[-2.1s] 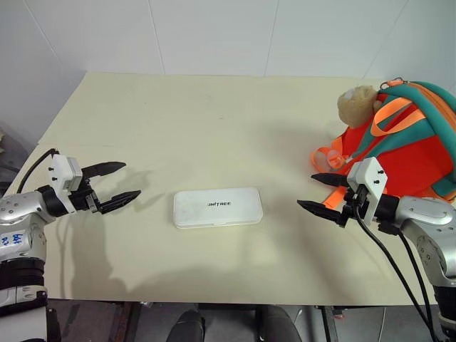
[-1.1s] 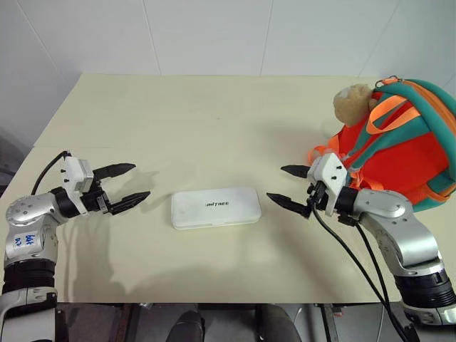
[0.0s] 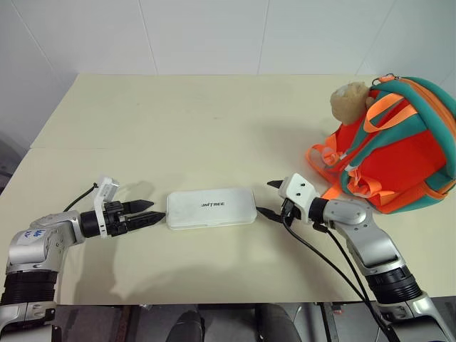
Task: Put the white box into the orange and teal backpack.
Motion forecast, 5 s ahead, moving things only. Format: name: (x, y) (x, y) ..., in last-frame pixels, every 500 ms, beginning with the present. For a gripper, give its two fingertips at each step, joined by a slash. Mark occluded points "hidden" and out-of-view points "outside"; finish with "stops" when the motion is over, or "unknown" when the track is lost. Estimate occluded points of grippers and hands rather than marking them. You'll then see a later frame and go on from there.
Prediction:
white plastic box: (212, 208) (210, 208) (209, 208) (209, 205) (209, 202) (209, 199) (212, 198) (212, 189) (213, 179) (214, 170) (222, 170)
left gripper: (154, 203)/(166, 214) (162, 207)/(171, 213) (169, 208)/(178, 210) (174, 206)/(183, 205) (179, 202)/(187, 199) (178, 199)/(186, 196) (179, 194)/(185, 192) (179, 187)/(185, 183) (179, 179)/(184, 173) (179, 171)/(182, 163) (186, 171)/(190, 164)
right gripper: (266, 183)/(256, 208) (265, 183)/(254, 208) (265, 183)/(253, 208) (264, 183)/(252, 208) (263, 184)/(252, 209) (262, 184)/(251, 209) (264, 182)/(252, 207) (284, 178)/(267, 199) (309, 173)/(287, 189) (334, 167)/(307, 178) (356, 158)/(329, 160)

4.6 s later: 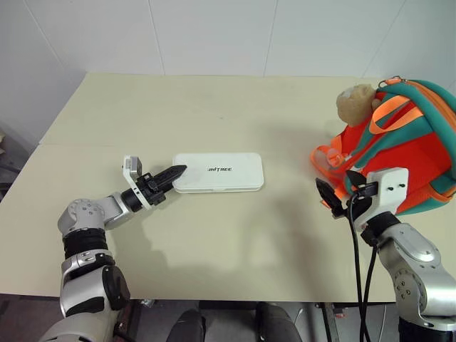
white plastic box: (218, 172) (223, 169) (226, 167) (215, 159) (197, 147) (181, 140) (173, 141) (169, 137) (175, 129) (193, 131) (206, 134)
orange and teal backpack: (403, 147) (404, 145) (404, 143) (398, 140) (376, 141) (341, 147) (312, 162) (303, 170) (307, 173) (312, 176) (316, 179)
tan plush keychain: (355, 104) (355, 104) (356, 102) (350, 101) (321, 107) (274, 121) (244, 154) (242, 171) (247, 172) (251, 178) (253, 185)
left gripper: (183, 173)/(187, 166) (187, 171)/(191, 163) (189, 170)/(193, 162) (179, 163)/(182, 155) (164, 153)/(166, 145) (148, 146)/(149, 138) (138, 143)/(139, 135) (128, 135)/(131, 130) (125, 120)/(132, 121) (140, 110)/(149, 120) (152, 103)/(162, 121)
right gripper: (346, 170)/(316, 178) (358, 155)/(333, 156) (367, 140)/(347, 136) (351, 138)/(338, 134) (314, 138)/(306, 138) (272, 147)/(268, 153) (262, 184)/(262, 193) (269, 206)/(270, 216) (276, 212)/(276, 221) (276, 216)/(277, 225) (275, 218)/(277, 227)

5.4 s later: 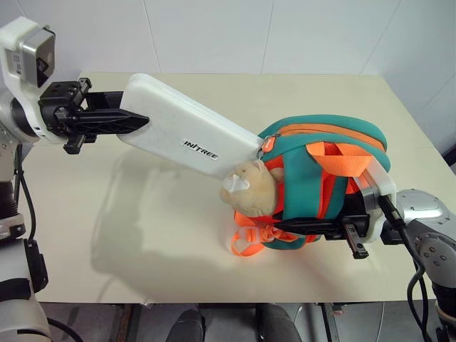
white plastic box: (196, 133) (217, 139) (253, 142) (283, 157) hidden hidden hidden hidden hidden hidden hidden
orange and teal backpack: (313, 178) (309, 173) (312, 171) (312, 171) (311, 171) (309, 173) (307, 171) (306, 170) (305, 171) (301, 170) (292, 169)
tan plush keychain: (251, 188) (246, 175) (247, 169) (247, 170) (244, 171) (243, 176) (243, 171) (244, 168) (247, 169) (238, 161) (212, 153)
left gripper: (141, 98)/(150, 120) (169, 107)/(179, 128) (212, 116)/(221, 133) (254, 136)/(260, 149) (266, 145)/(268, 162) (254, 136)/(248, 169) (228, 125)/(227, 163) (232, 131)/(240, 171) (246, 156)/(256, 190) (233, 151)/(240, 169) (203, 142)/(210, 160)
right gripper: (274, 216)/(274, 225) (270, 212)/(270, 221) (267, 211)/(267, 220) (265, 210)/(265, 219) (263, 211)/(263, 219) (260, 209)/(260, 217) (258, 206)/(257, 214) stops

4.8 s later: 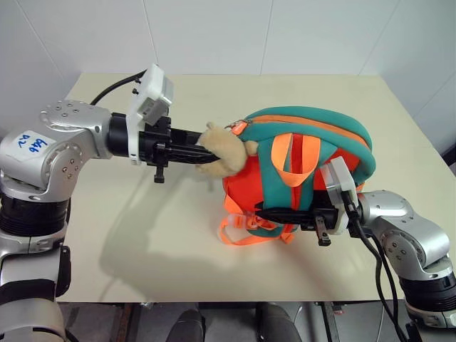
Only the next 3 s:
orange and teal backpack: (295, 170) (287, 168) (284, 166) (287, 166) (291, 166) stops
tan plush keychain: (223, 151) (196, 156) (194, 177) (200, 181) (205, 179) stops
left gripper: (214, 140)/(221, 158) (188, 145)/(193, 162) (189, 166)/(192, 181) (197, 170)/(201, 184) (198, 156)/(202, 177) (169, 145)/(174, 171) (145, 138)/(152, 165)
right gripper: (255, 206)/(255, 214) (254, 207)/(254, 214) (254, 206)/(254, 214) (254, 203)/(254, 210) (265, 198)/(259, 220) (303, 192)/(296, 225) (343, 191)/(336, 222)

